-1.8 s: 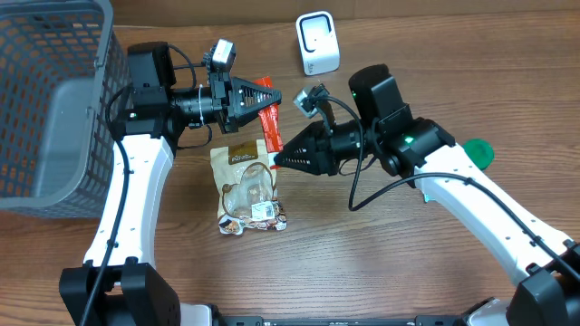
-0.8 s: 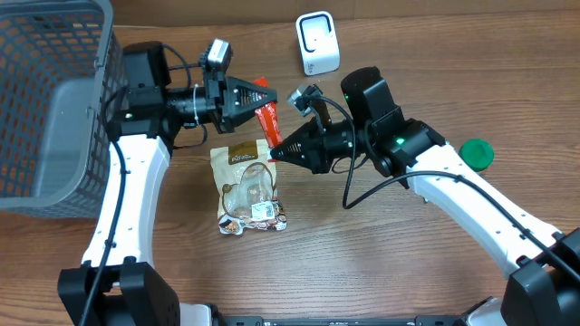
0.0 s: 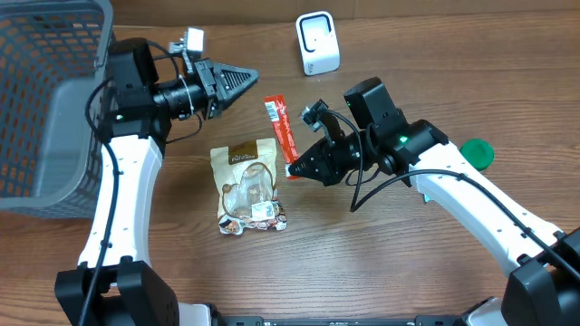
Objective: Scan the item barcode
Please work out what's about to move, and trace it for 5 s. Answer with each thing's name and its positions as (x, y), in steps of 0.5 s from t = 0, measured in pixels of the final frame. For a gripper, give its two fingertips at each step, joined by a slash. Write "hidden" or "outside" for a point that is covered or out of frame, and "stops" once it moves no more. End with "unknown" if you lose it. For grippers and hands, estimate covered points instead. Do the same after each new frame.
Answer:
red stick packet: (283, 137) (300, 138) (322, 83) (332, 27) (326, 14) hidden (331, 23) (336, 28) (340, 34) (344, 39) (351, 34)
robot's left gripper: (253, 76)/(253, 76) (189, 111)/(217, 83) (154, 121)/(187, 91) stops
robot's right gripper: (295, 172)/(295, 172) (317, 166)/(317, 166) (352, 115)/(352, 115) (373, 49)/(373, 49) (362, 34)/(362, 34) (364, 29)/(364, 29) (355, 39)/(355, 39) (359, 41)/(359, 41) (361, 50)/(362, 50) (365, 53)/(365, 53) (368, 53)/(368, 53)

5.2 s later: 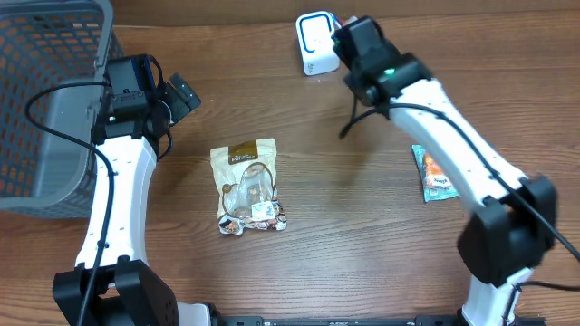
red stick packet: (354, 32) (385, 130) (391, 158) stops
beige snack pouch with clear window: (247, 187) (247, 187) (247, 187) (247, 187) (247, 187) (247, 187) (259, 184) (304, 174) (304, 174) (302, 172) (298, 165)
robot's right gripper: (379, 76)/(379, 76) (392, 169)/(392, 169) (388, 184)/(402, 179) (377, 166)/(390, 165) (273, 172)/(285, 168) (226, 187)/(238, 179) (269, 180)/(277, 177) (317, 163)/(325, 162) (335, 189)/(341, 189) (320, 212)/(325, 213) (274, 227)/(281, 227)

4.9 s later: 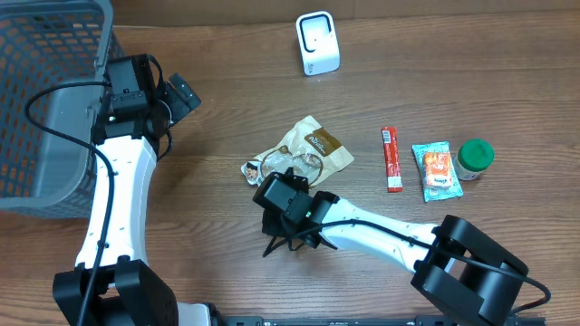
beige snack pouch with clear window: (298, 165) (298, 165) (300, 170) (304, 184) (305, 194) (305, 194) (306, 194) (306, 194) (306, 194) (311, 193) (312, 193)
robot's left gripper: (152, 121)/(186, 92) (152, 121)/(186, 92) (152, 121)/(186, 92) (152, 121)/(186, 92) (152, 121)/(186, 92) (153, 121)/(187, 92) (211, 177)/(238, 157) (243, 205)/(268, 197) (252, 214)/(275, 205) (260, 205)/(280, 195) (265, 213)/(288, 203)
robot's right gripper: (272, 225)/(279, 226) (274, 164)/(285, 164) (290, 163)/(301, 162) (303, 188)/(313, 187) (303, 184)/(316, 183) (340, 168)/(358, 166) stops

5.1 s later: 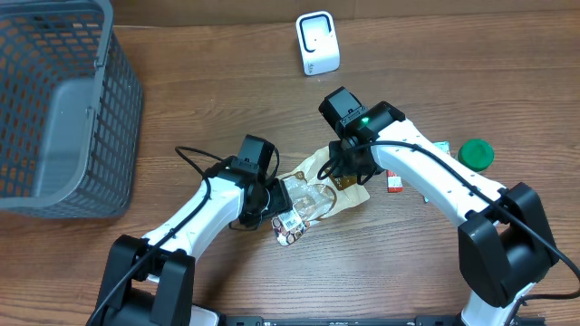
beige snack pouch with clear window: (313, 193) (315, 191) (316, 190) (317, 190) (316, 191) (311, 192) (307, 194) (304, 193) (296, 193) (292, 191) (287, 183)
robot's left gripper: (265, 215)/(287, 205) (266, 193)/(284, 185) (263, 205)/(288, 196) (267, 208)/(290, 199) (267, 209)/(291, 199) (267, 208)/(291, 199) (267, 208)/(291, 199) (269, 205)/(290, 197) (267, 204)/(288, 196) (259, 204)/(292, 192) (235, 166)/(275, 155)
robot's right gripper: (341, 172)/(361, 169) (338, 174)/(363, 171) (332, 181)/(366, 174) (324, 193)/(362, 185) (319, 191)/(355, 183) (316, 189)/(351, 183) (312, 191)/(335, 189) (305, 193)/(327, 191) (302, 197)/(312, 196) (303, 199)/(307, 198) (305, 184)/(309, 183)

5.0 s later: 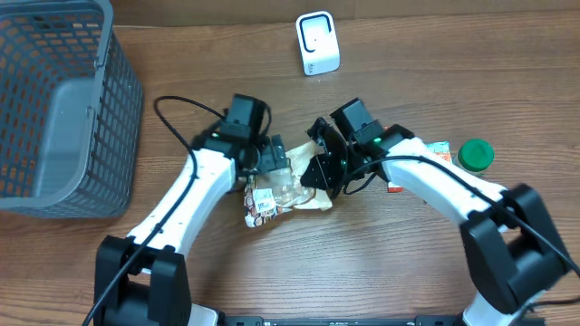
beige snack pouch with clear window: (287, 183) (305, 162) (319, 137) (322, 86) (340, 4) (335, 3) (329, 4) hidden (321, 2) stops
robot's left gripper: (235, 166)/(275, 155) (192, 151)/(228, 129) (167, 146)/(207, 130) stops
robot's right gripper: (305, 184)/(309, 183) (330, 161)/(334, 159) (340, 149)/(344, 147) (349, 83)/(354, 79) outside (338, 1)/outside outside (331, 1)/outside (333, 4)/(335, 2) (332, 8)/(334, 6) (332, 14)/(334, 12)

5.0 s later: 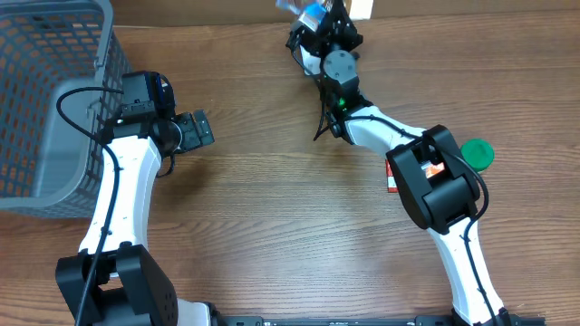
red stick packet: (391, 159) (391, 159) (391, 159) (391, 159) (391, 159) (393, 160) (399, 160) (399, 160) (399, 160) (403, 160) (409, 159)
beige snack pouch with clear window: (324, 4) (332, 57) (340, 110) (348, 163) (347, 161) (347, 162) (347, 163) (342, 161) (341, 160) (352, 164) (365, 169)
robot's right gripper: (332, 14)/(334, 12) outside (365, 134)/(368, 131) (357, 161)/(379, 138) (365, 166)/(392, 166) (347, 167)/(369, 177) (360, 174)/(361, 174) (360, 172)/(361, 172) (347, 170)/(350, 170) (352, 178)/(353, 178) (388, 183)/(388, 183)

